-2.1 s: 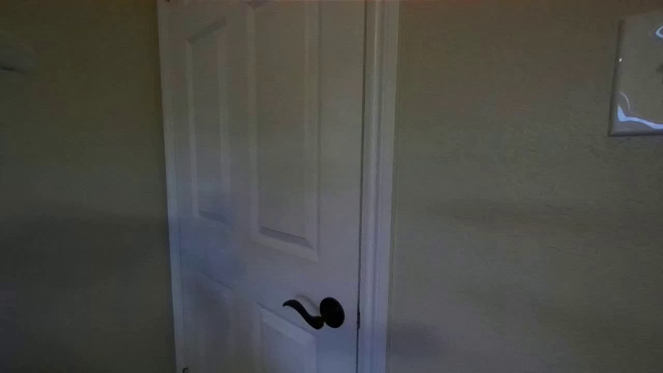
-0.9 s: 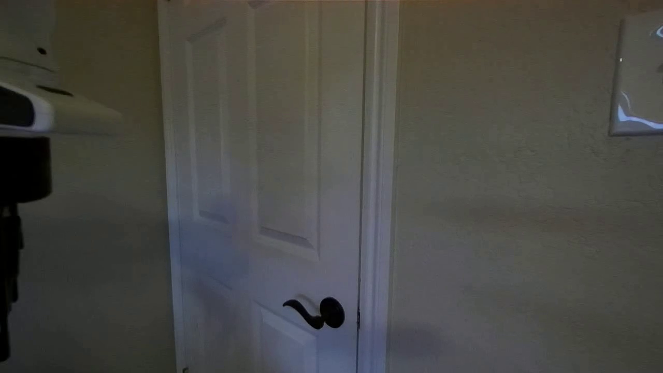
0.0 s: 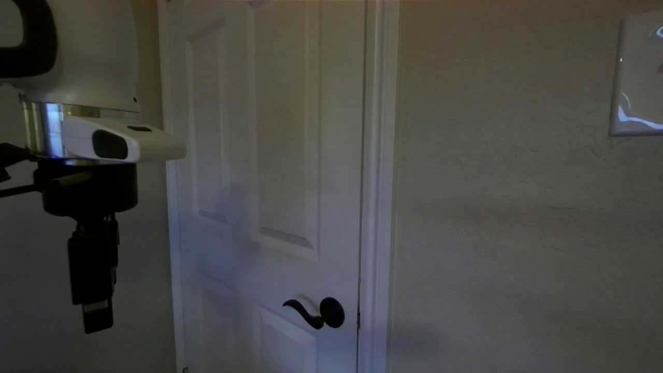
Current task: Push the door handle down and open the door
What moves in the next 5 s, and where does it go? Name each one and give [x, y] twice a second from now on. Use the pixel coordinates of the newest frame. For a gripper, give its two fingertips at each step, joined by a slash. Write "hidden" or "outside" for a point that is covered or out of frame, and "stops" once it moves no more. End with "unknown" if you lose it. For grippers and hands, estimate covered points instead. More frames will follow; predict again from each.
gripper: [105, 324]/[109, 285] [165, 330]/[174, 287] [227, 328]/[234, 287] [242, 321]/[249, 281] [244, 329]/[255, 288] [258, 325]/[273, 287] [271, 331]/[288, 292] [284, 318]/[297, 286] [294, 310]/[300, 296] [294, 313]/[298, 305] [295, 323]/[298, 315]

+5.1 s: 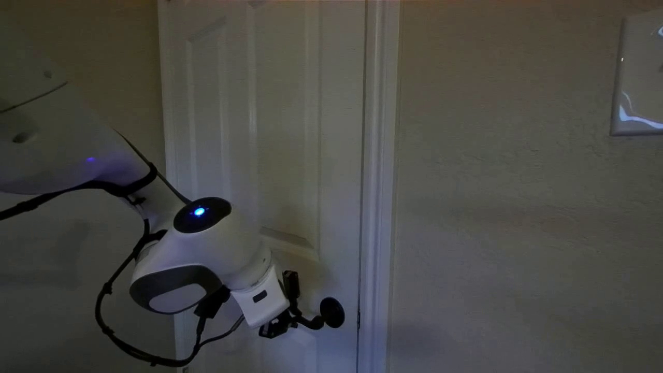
gripper: [295, 325]/[298, 316] [297, 330]/[299, 321] [297, 331]/[299, 322] [297, 331]/[299, 322] [297, 330]/[299, 321] [269, 352]/[273, 342] outside [228, 356]/[233, 346] [273, 319]/[284, 289] [282, 322]/[297, 282] [289, 325]/[298, 298]

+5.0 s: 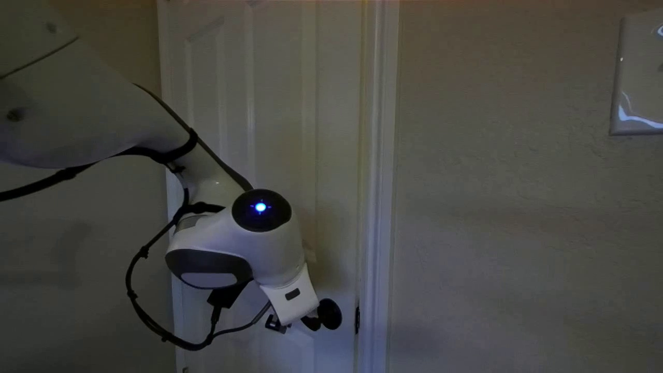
white panel door: [265, 187] [265, 187] [263, 187] [258, 187] [254, 187] [249, 187] stops
black lever door handle: [314, 315] [313, 315] [308, 318] [294, 326] [281, 334] [267, 341] stops
gripper: [289, 325]/[298, 298] [293, 315]/[296, 306] [289, 322]/[290, 317] [284, 356]/[286, 351] [260, 347]/[265, 337] [187, 328]/[205, 297] [142, 351]/[181, 301] outside/[181, 351] outside/[264, 355] outside/[333, 326] [340, 348]/[365, 298]

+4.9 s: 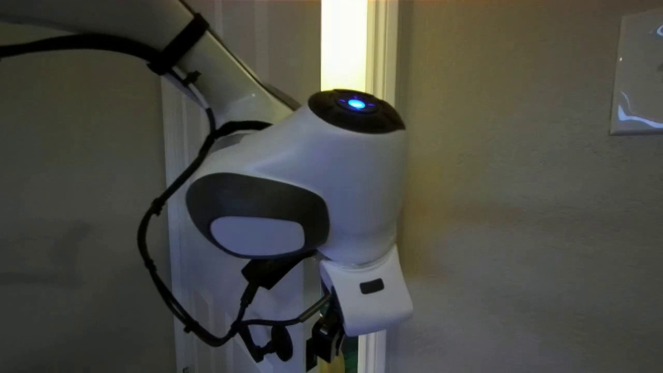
white panel door: [248, 187] [248, 187] [242, 187] [223, 187] [200, 188] [178, 189] [172, 189] [166, 189] [157, 189] [151, 189] [148, 189]
black lever door handle: [264, 342] [264, 342] [254, 346] [222, 353] [182, 361] [145, 369] hidden hidden hidden [123, 371] [121, 371]
gripper: [336, 352]/[362, 301] [333, 335]/[356, 286] [281, 334]/[308, 286] [251, 353]/[281, 301] outside/[245, 334] outside/[248, 361] outside/[248, 361] outside outside/[136, 350] outside/[55, 348] outside/[35, 342]

